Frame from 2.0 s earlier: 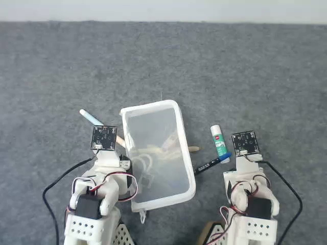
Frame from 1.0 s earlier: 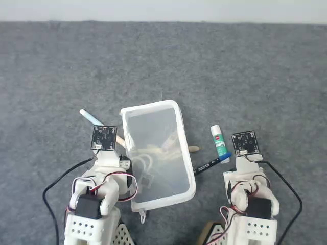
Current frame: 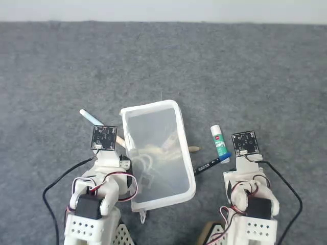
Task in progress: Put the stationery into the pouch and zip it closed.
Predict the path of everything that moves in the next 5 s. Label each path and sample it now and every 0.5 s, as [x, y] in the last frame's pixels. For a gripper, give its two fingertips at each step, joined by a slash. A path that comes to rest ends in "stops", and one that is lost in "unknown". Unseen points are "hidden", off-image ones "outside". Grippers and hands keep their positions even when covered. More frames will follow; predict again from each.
right gripper: [235, 168]/[239, 167] [235, 168]/[239, 167] [235, 168]/[239, 167] [235, 168]/[239, 167] [238, 161]/[242, 160] [237, 150]/[241, 150] [229, 148]/[233, 147] [205, 157]/[213, 153] [180, 160]/[193, 153] [184, 158]/[199, 150] [184, 157]/[198, 150]

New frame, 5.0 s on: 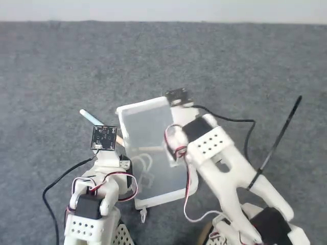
translucent white zip pouch: [157, 152] [154, 150] [145, 142] [145, 141] [144, 139] [144, 138] [145, 130] [146, 112] [146, 104] stops
blue and black marker: hidden [200, 163] [189, 151] stops
right gripper: [184, 157]/[198, 150] [180, 175]/[193, 165] [179, 168]/[184, 163] [178, 168]/[184, 163] [178, 168]/[183, 163] [177, 168]/[182, 164] [179, 155]/[186, 151] [186, 120]/[195, 119] [186, 125]/[200, 123] [181, 142]/[198, 139] [178, 147]/[194, 144]

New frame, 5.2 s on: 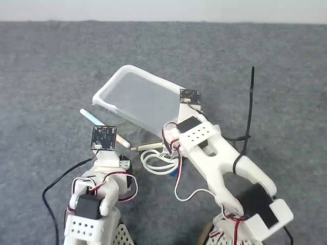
translucent white zip pouch: [146, 104] [146, 104] [142, 100] [137, 96] [135, 95] [136, 101] [136, 103] [136, 103] [136, 103] [136, 103] [137, 99]
left gripper: [118, 157]/[122, 157] [118, 157]/[122, 157] [118, 157]/[122, 157] [118, 157]/[122, 157] [118, 157]/[122, 157] [118, 157]/[122, 157] [118, 157]/[122, 157] [117, 145]/[120, 145] [117, 136]/[131, 137] [118, 127]/[145, 131] [121, 124]/[149, 129]
right gripper: [177, 147]/[192, 145] [179, 144]/[184, 143] [166, 134]/[170, 132] [152, 124]/[156, 122] [149, 123]/[153, 121] [154, 129]/[158, 127] [156, 131]/[160, 129] [158, 130]/[162, 127] stops

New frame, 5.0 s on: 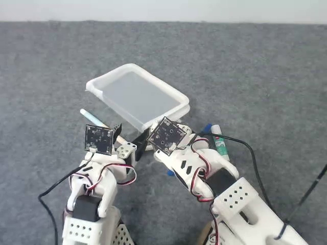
translucent white zip pouch: [137, 99] [131, 92] [130, 95] [129, 97] [130, 99] [137, 99] [138, 103] [140, 107] [137, 110] [120, 111] [116, 111]
left gripper: [121, 124]/[149, 129] [114, 120]/[127, 121] [106, 122]/[115, 123] [98, 124]/[104, 125] [90, 127]/[97, 126] [86, 129]/[109, 126] [90, 129]/[106, 127] [94, 130]/[103, 129] [95, 131]/[99, 131] [86, 134]/[90, 134] [84, 134]/[88, 134]
right gripper: [158, 129]/[162, 126] [150, 127]/[154, 124] [158, 125]/[161, 122] [166, 123]/[169, 120] [172, 121]/[176, 118] [176, 117]/[179, 114] [174, 122]/[181, 116] [173, 126]/[183, 117] [174, 129]/[188, 117] [186, 124]/[204, 115] [200, 125]/[221, 119]

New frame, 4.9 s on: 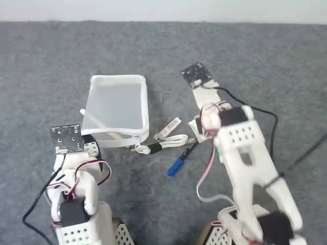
translucent white zip pouch: [116, 111] [116, 111] [116, 111] [115, 110] [112, 109] [107, 109] [127, 100] [126, 92] [125, 85] stops
green and white glue stick: [220, 144] [220, 144] [220, 144] [218, 141] [215, 134] [219, 135] hidden hidden [190, 94] [148, 88] [136, 78]
left gripper: [84, 134]/[88, 134] [84, 134]/[88, 134] [84, 134]/[88, 134] [83, 133]/[88, 133] [81, 131]/[85, 131] [73, 118]/[78, 119] [85, 91]/[90, 91] [87, 83]/[92, 83] [88, 78]/[93, 77] stops
right gripper: [199, 124]/[220, 117] [206, 130]/[226, 126] [208, 131]/[223, 128] [208, 129]/[218, 125] [205, 121]/[215, 117] [208, 120]/[219, 117] [210, 109]/[222, 106] [199, 98]/[214, 93] [181, 90]/[197, 82] [138, 88]/[154, 75] [126, 78]/[140, 67]

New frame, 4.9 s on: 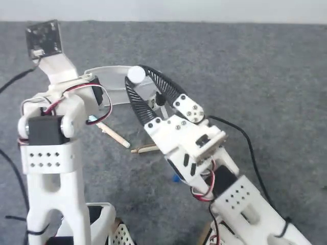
translucent white zip pouch: [124, 85] [124, 85] [124, 85] [125, 84] [125, 85] [124, 85] [122, 85] [117, 85] [104, 85] stops
green and white glue stick: [137, 79] [129, 78] [133, 73] [137, 68] [136, 73] [132, 79] [126, 82] [121, 85] hidden hidden hidden
left gripper: [86, 78]/[92, 77] [86, 78]/[92, 77] [87, 78]/[93, 77] [88, 78]/[93, 78] [88, 78]/[93, 78] [87, 78]/[93, 77] [86, 78]/[91, 77] [81, 78]/[87, 78] [69, 79]/[75, 78] stops
right gripper: [127, 78]/[142, 66] [120, 79]/[134, 67] [124, 73]/[139, 62] [128, 67]/[144, 57] [128, 72]/[142, 64] [130, 75]/[147, 65] [146, 77]/[165, 66] [165, 81]/[187, 73] [177, 93]/[202, 90] [201, 112]/[224, 114] [200, 119]/[222, 121]

